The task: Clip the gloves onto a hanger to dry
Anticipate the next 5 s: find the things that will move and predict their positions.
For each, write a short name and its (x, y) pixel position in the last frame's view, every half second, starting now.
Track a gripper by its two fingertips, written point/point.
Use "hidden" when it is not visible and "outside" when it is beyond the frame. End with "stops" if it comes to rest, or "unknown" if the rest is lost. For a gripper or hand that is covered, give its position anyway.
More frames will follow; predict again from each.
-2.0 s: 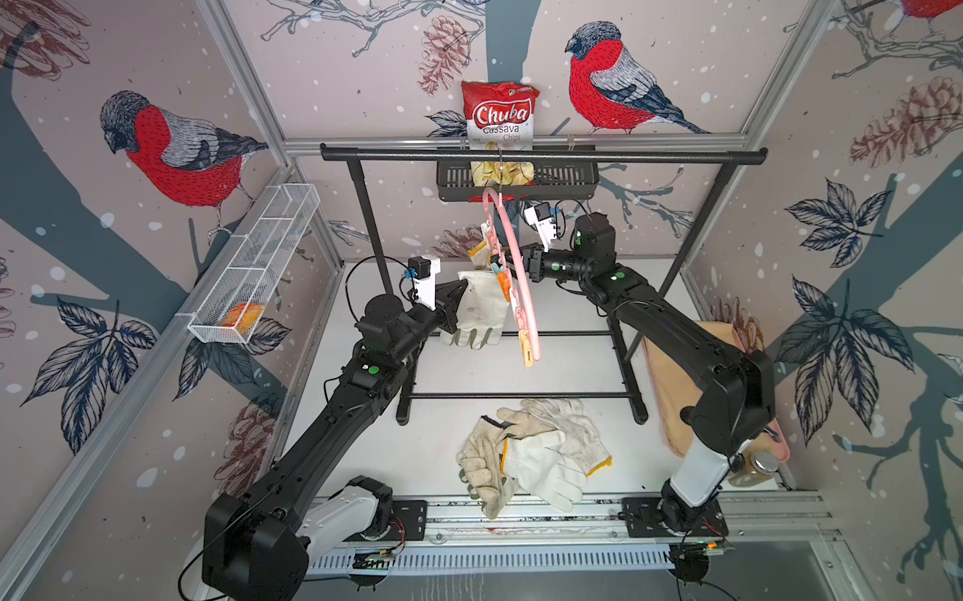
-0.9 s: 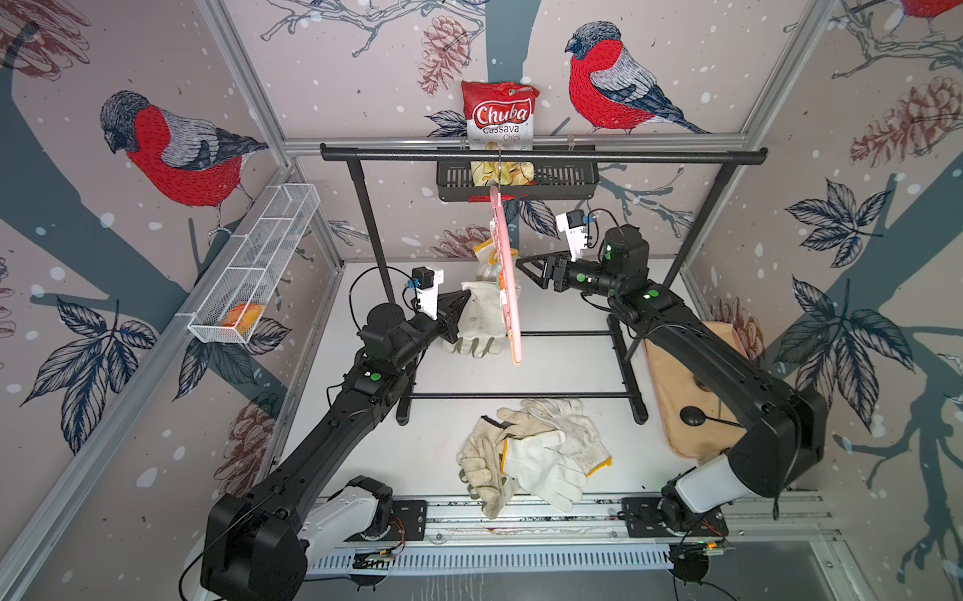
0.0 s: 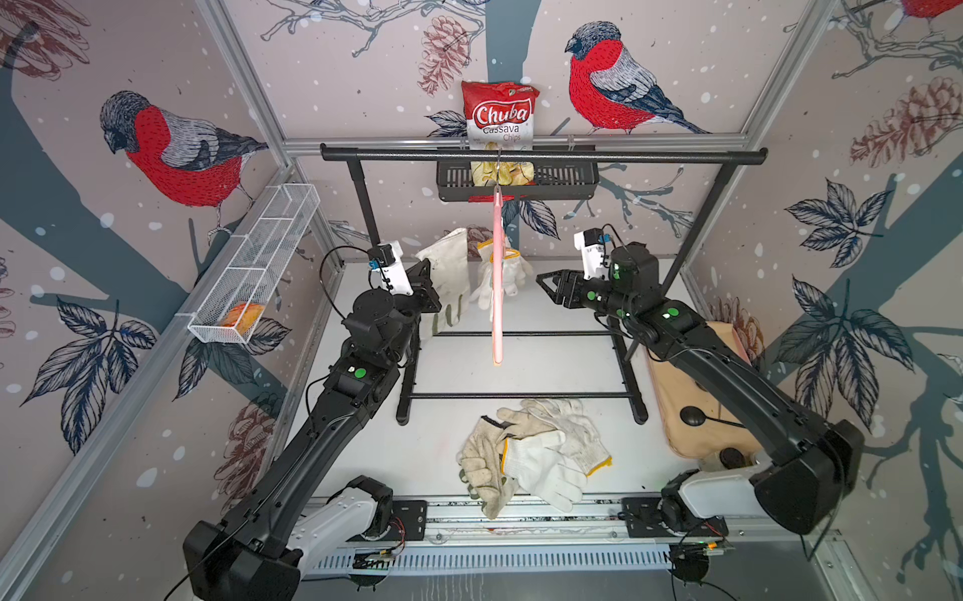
pink clip hanger: (497, 273) (497, 275) (483, 270) (474, 267) (474, 266) (477, 268) (480, 270) (485, 272) (495, 272) (491, 271) (481, 266)
cream glove with green fingertips: (442, 276) (469, 272) (472, 272) (477, 270) (480, 269) (479, 273) (478, 279) (477, 283) (474, 288) (477, 294) (488, 314)
white glove with yellow cuff: (501, 273) (509, 276) (512, 279) (521, 282) (525, 282) (520, 282) (514, 280) (510, 279) (509, 276) (512, 273) (520, 271)
robot's left gripper: (426, 262)/(427, 262) (455, 249)/(456, 249) (461, 249)/(462, 249) (461, 249)/(462, 249) (461, 248)/(461, 248) (460, 248)/(460, 248) (459, 260)/(459, 260) (462, 260)/(463, 260) (462, 259)/(463, 259) (459, 268)/(460, 269) (472, 291)/(473, 291)
robot's right gripper: (538, 278)/(553, 278) (530, 273)/(546, 273) (517, 265)/(531, 266) (505, 261)/(518, 261) (501, 254)/(512, 254) (502, 251)/(509, 251) stops

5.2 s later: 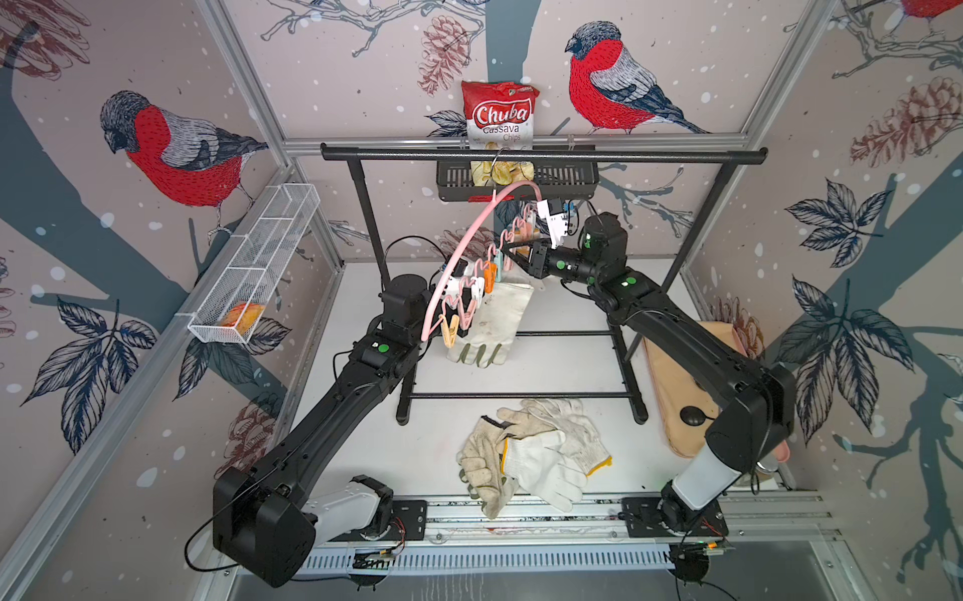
cream glove with green fingertips: (492, 322) (499, 313) (506, 305) (505, 305) (504, 304) (503, 304) (498, 308) (499, 307) (516, 294) (515, 301) (509, 306)
white glove with yellow cuff: (524, 270) (523, 270) (522, 269) (522, 270) (522, 272) (522, 273) (520, 283) (520, 290) (531, 282) stops
robot's left gripper: (482, 291)/(483, 292) (485, 281)/(486, 282) (489, 276)/(489, 276) (487, 269)/(488, 269) (487, 268)/(488, 268) (476, 265)/(490, 274) (445, 262)/(480, 276) (400, 268)/(439, 267) (401, 276)/(440, 277) (400, 332)/(432, 318) (399, 371)/(427, 348)
robot's right gripper: (504, 247)/(508, 247) (506, 247)/(510, 246) (507, 246)/(511, 246) (507, 248)/(511, 247) (507, 249)/(515, 247) (509, 249)/(522, 247) (527, 249)/(543, 248) (529, 264)/(541, 262) (536, 306)/(549, 306) (530, 399)/(546, 394) (504, 453)/(516, 438)

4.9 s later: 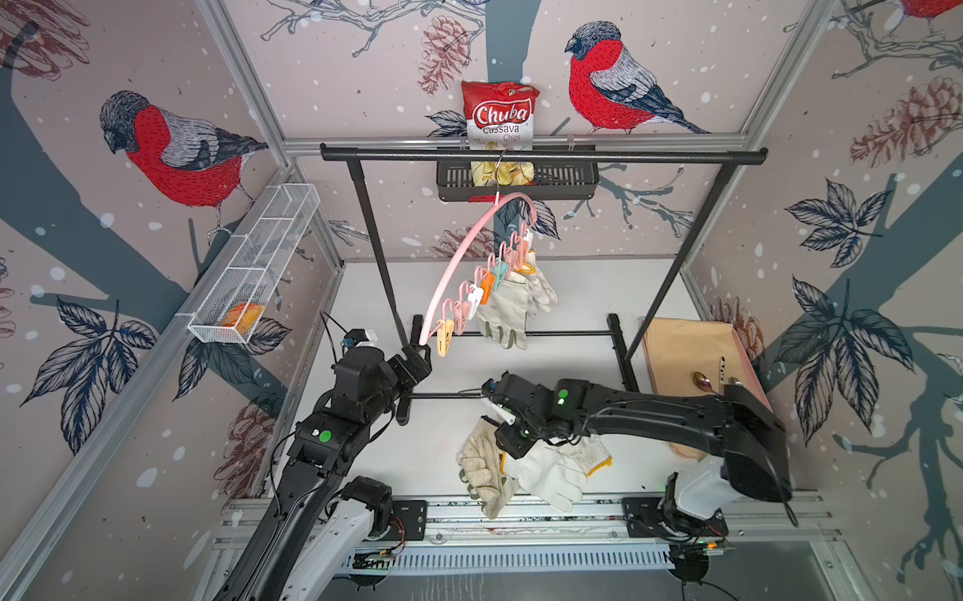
cream glove with green fingertips: (504, 308) (528, 299) (506, 306) (524, 305) (511, 305) stops
white glove with yellow cuff: (543, 467) (543, 467) (543, 467) (541, 460) (546, 414) (534, 371) (516, 371) (512, 371) (508, 370) (501, 367) (489, 362)
robot's left gripper: (399, 370)/(428, 348) (396, 372)/(425, 349) (396, 372)/(425, 350) (399, 359)/(424, 344) (436, 333)/(455, 335) (478, 363)/(488, 367) (487, 362)/(494, 364) (496, 362)/(498, 362) (492, 359)/(493, 359) stops
robot's right gripper: (501, 444)/(515, 429) (504, 453)/(515, 437) (512, 450)/(519, 440) (518, 428)/(519, 427) (543, 377)/(544, 377) (542, 342)/(543, 341) (525, 341)/(526, 341) (516, 340)/(517, 340) (511, 341)/(512, 341) (509, 342)/(510, 341) (504, 341)/(513, 338)

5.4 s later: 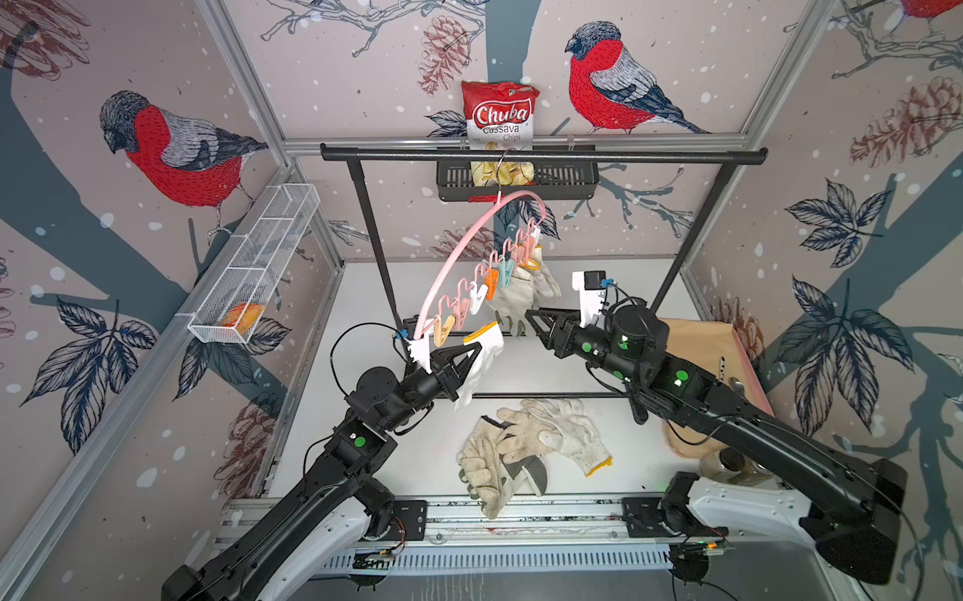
pink clip hanger: (477, 267) (479, 270) (480, 271) (482, 272) (483, 271) (485, 270) (488, 270) (491, 270) (486, 273) (494, 275) (496, 274)
white glove with yellow cuff: (534, 284) (531, 287) (528, 285) (525, 282) (523, 279) (522, 277) (520, 276) (519, 275) (512, 275) (513, 276) (504, 279)
white glove with yellow cuff: (480, 358) (460, 362) (471, 363) (469, 360) (469, 360) (470, 358) (471, 354) (474, 347) (476, 344) stops
robot's left gripper: (479, 345)/(480, 345) (462, 343)/(462, 344) (473, 342)/(473, 343) (472, 341)/(473, 342) (472, 341)/(473, 342) (473, 340)/(474, 340) (474, 336)/(475, 336) (476, 325)/(476, 326) (478, 323)/(479, 323) stops
robot's right gripper: (527, 314)/(538, 312) (506, 297)/(514, 297) (506, 281)/(515, 281) (497, 272)/(506, 271) (494, 266)/(506, 265) (492, 265)/(503, 263) (497, 261)/(506, 259) (499, 260)/(504, 258) (500, 264)/(511, 260) (495, 267)/(504, 262) (492, 266)/(499, 262)

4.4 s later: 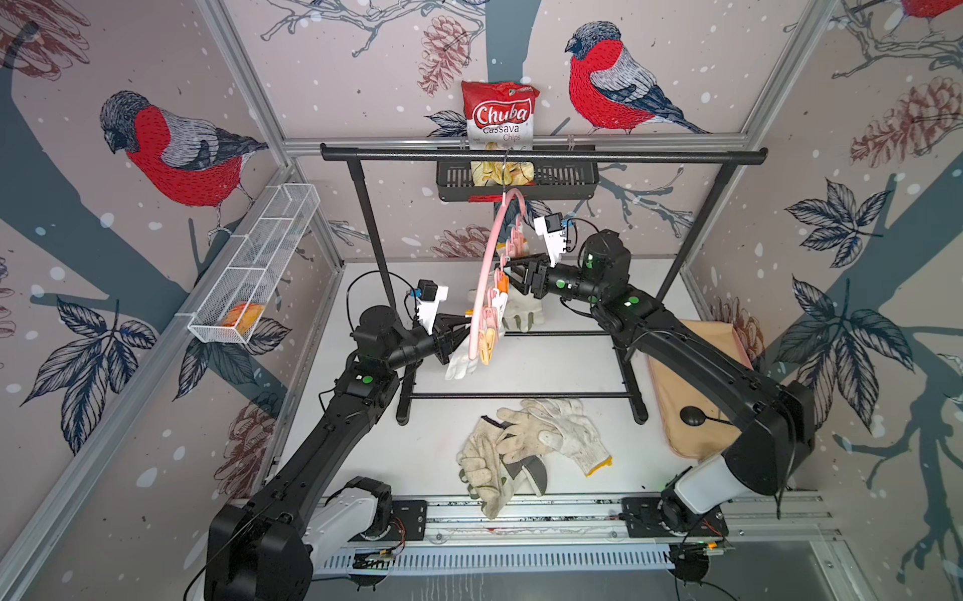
pink clip hanger: (494, 275) (496, 274) (498, 273) (509, 272) (521, 269) (529, 268) (531, 269) (522, 272) (509, 275) (499, 275) (490, 274)
cream glove with green fingertips: (521, 299) (519, 298) (518, 297) (503, 295) (493, 295) (491, 298) (490, 300) (491, 303) (498, 303) stops
white glove with yellow cuff: (515, 275) (506, 278) (497, 281) (488, 273) (476, 272) (464, 279) (461, 280) (470, 279) (484, 276) (495, 276) (503, 276)
white glove with yellow cuff: (472, 344) (472, 340) (472, 335) (481, 328) (484, 321) (479, 313) (478, 305) (477, 302) (476, 301) (469, 305) (463, 316)
robot's left gripper: (477, 320)/(478, 320) (478, 318)/(479, 318) (481, 314)/(482, 314) (491, 312)/(491, 313) (484, 302)/(485, 302) (477, 291)/(478, 292) (474, 283)/(475, 284) (474, 280)/(475, 281) (474, 280)/(475, 281) (471, 285)/(472, 285) (461, 296)/(462, 296)

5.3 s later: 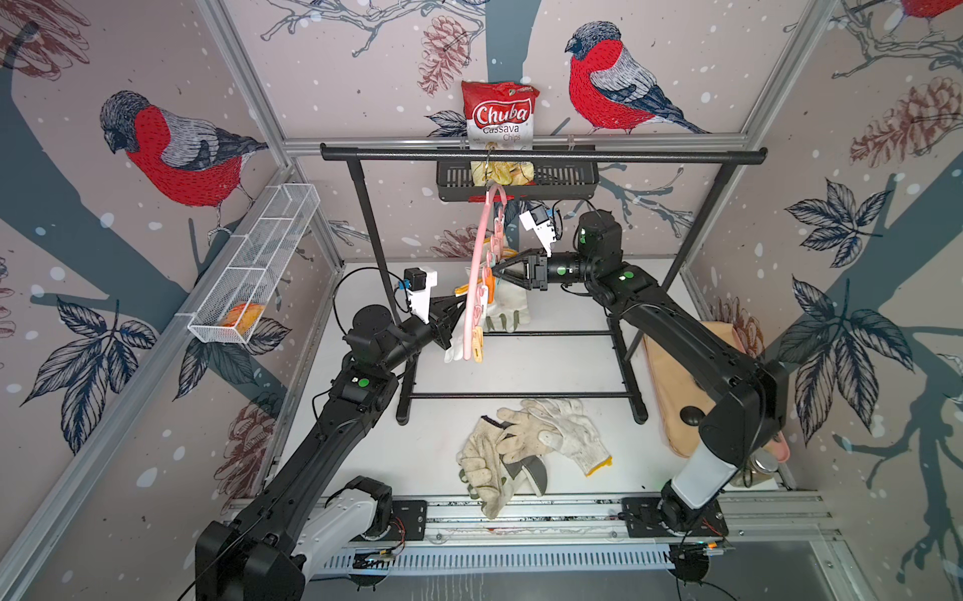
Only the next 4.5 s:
cream glove with green fingertips: (506, 299) (500, 294) (496, 294) (482, 292) (489, 293) (503, 297) stops
white glove with yellow cuff: (504, 275) (493, 267) (485, 265) (472, 264) (477, 265) (493, 274) (498, 279) (502, 277) (506, 277) (510, 278)
white glove with yellow cuff: (468, 320) (467, 314) (469, 312) (469, 310) (469, 311) (469, 311) (464, 305) (460, 292) stops
robot's left gripper: (467, 296)/(468, 296) (468, 293)/(469, 293) (469, 291)/(470, 291) (469, 288)/(470, 288) (469, 289)/(470, 290) (468, 291)/(469, 291) (464, 282)/(464, 282) (458, 264)/(459, 265) stops
robot's right gripper: (493, 271)/(496, 267) (490, 269)/(497, 263) (493, 269)/(502, 262) (487, 270)/(496, 263) (487, 269)/(495, 263) (506, 277)/(515, 269) (524, 277)/(535, 270) (521, 275)/(533, 268) (502, 273)/(513, 267) (493, 271)/(504, 265)

